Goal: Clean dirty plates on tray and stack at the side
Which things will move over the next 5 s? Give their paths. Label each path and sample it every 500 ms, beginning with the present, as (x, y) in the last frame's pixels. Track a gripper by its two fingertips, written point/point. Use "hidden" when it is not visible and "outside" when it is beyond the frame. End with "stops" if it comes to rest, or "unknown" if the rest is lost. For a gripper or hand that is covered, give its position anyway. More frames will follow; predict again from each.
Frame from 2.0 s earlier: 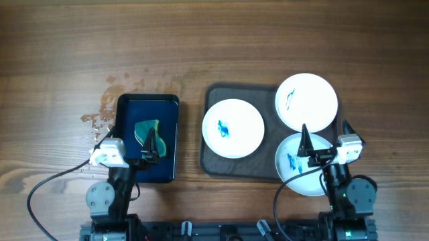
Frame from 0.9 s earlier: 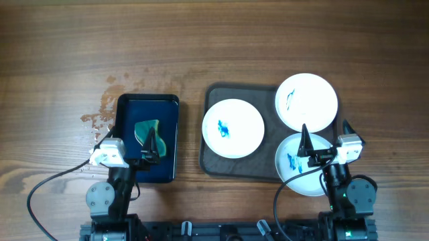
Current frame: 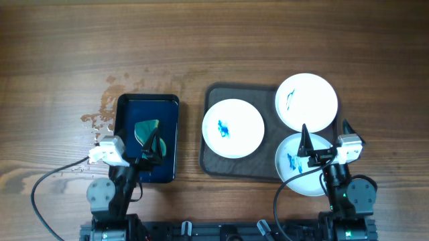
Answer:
green and yellow sponge: (150, 137) (151, 141) (151, 141) (151, 141) (151, 141) (151, 141) (151, 141) (151, 141) (158, 145) stops
robot's left gripper: (125, 129)/(155, 129) (126, 123)/(154, 112) (123, 136)/(153, 121) (123, 136)/(153, 120) (125, 133)/(150, 120) (126, 131)/(148, 121) (133, 132)/(148, 127) (134, 138)/(151, 132) (153, 139)/(169, 136) (151, 139)/(164, 137) (147, 136)/(173, 132)
robot's right gripper: (304, 125)/(341, 121) (304, 125)/(341, 121) (305, 125)/(342, 121) (305, 122)/(337, 120) (284, 93)/(314, 101) (272, 109)/(298, 116) (246, 118)/(271, 117) stops

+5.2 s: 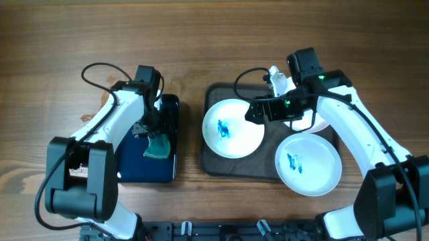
green and yellow sponge: (158, 144) (158, 144) (158, 145) (155, 142) (147, 134) (139, 126) (135, 113) (130, 101) (127, 90) stops
robot's left gripper: (151, 134)/(170, 132) (155, 143)/(165, 142) (160, 142)/(160, 142) (161, 141)/(161, 141) (160, 131)/(160, 131) (130, 119)/(131, 118) (132, 107)/(132, 107) stops

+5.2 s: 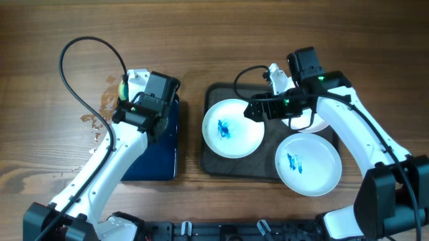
green and yellow sponge: (127, 90) (127, 90) (127, 90) (127, 91) (128, 91) (129, 92) hidden hidden (239, 128) (243, 129) (229, 128)
white plate with blue blot: (233, 129) (233, 129) (233, 129) (234, 129) (237, 129) (240, 129) stops
robot's left gripper: (131, 105)/(131, 105) (131, 105)/(131, 105) (131, 105)/(131, 105) (131, 105)/(131, 105) (131, 105)/(131, 105) (134, 106)/(134, 106) (164, 109)/(164, 108) (240, 118)/(240, 118) (226, 133)/(226, 133) (245, 130)/(245, 130) (225, 130)/(225, 130)
robot's right gripper: (246, 114)/(271, 112) (252, 129)/(274, 132) (251, 124)/(273, 128) (254, 122)/(264, 124) (259, 127)/(259, 127) (269, 129)/(269, 129) stops

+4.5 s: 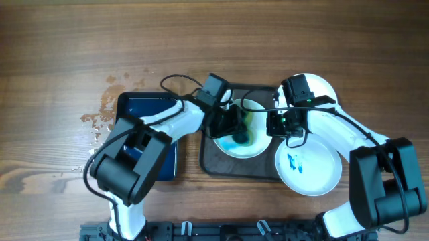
green and yellow sponge: (243, 129) (229, 128) (241, 130) (232, 120) (234, 135) (240, 129) (233, 128) (223, 128) (185, 118) (172, 118) (172, 118)
white plate with blue blot: (242, 129) (242, 129) (242, 129) (241, 128) (242, 131) (242, 131) (242, 131) (241, 131) (241, 129) (245, 112) (251, 101)
robot's left gripper: (245, 130)/(245, 130) (225, 130)/(225, 130) (252, 138)/(252, 138) (226, 120)/(226, 120) (238, 138)/(238, 138) (237, 122)/(237, 122) (233, 129)/(233, 129) (221, 127)/(221, 127) (186, 113)/(186, 113) (172, 112)/(172, 112) (172, 112)/(172, 112)
robot's right gripper: (270, 131)/(270, 131) (271, 132)/(271, 132) (271, 132)/(271, 132) (270, 132)/(270, 132) (270, 133)/(271, 133) (271, 133)/(271, 133) (270, 133)/(271, 133) (270, 133)/(270, 133) (270, 130)/(270, 130) (274, 111)/(274, 111) (282, 98)/(282, 98)

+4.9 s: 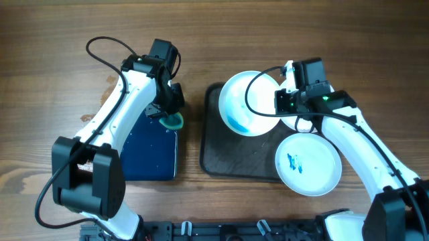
white plate with blue blot: (250, 103) (254, 93) (253, 65) (251, 64) (258, 67) (263, 74) (265, 84) (267, 95) (263, 82) (256, 78) (244, 98)
robot's right gripper: (281, 99)/(281, 99) (286, 88)/(286, 88) (285, 68)/(285, 68) (283, 63)/(283, 63) (285, 63)/(285, 63) (298, 63)/(298, 63) (299, 71)/(299, 71) (268, 75)/(268, 75) (266, 76)/(266, 76) (263, 59)/(263, 59) (273, 56)/(274, 56)

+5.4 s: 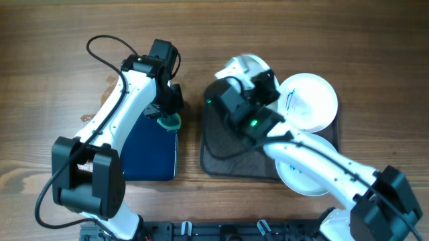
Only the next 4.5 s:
green and yellow sponge: (170, 120) (170, 120) (169, 120) (169, 119) (170, 118) (170, 117) (170, 117) (170, 118) (199, 116) (254, 114)
white plate with blue blot: (258, 84) (307, 69) (362, 87) (377, 96) (382, 100) (390, 103) (391, 104) (387, 100) stops
white plate with thin blue streak: (306, 102) (306, 102) (306, 102) (306, 102) (306, 102) (306, 102) (303, 102) (279, 100) (262, 104) (255, 112)
robot's left gripper: (170, 112)/(170, 112) (170, 112)/(170, 112) (170, 112)/(170, 112) (170, 114)/(170, 114) (171, 110)/(171, 110) (171, 109)/(171, 109) (171, 109)/(171, 109) (171, 110)/(171, 110) (181, 109)/(181, 109) (256, 115)/(256, 115)
robot's right gripper: (271, 73)/(271, 73) (320, 72)/(320, 72) (398, 112)/(399, 112) (399, 114)/(404, 134) (357, 81)/(376, 108) (331, 105)/(344, 117) (324, 102)/(333, 108) (318, 108)/(318, 108) (278, 115)/(278, 115) (283, 113)/(283, 113)

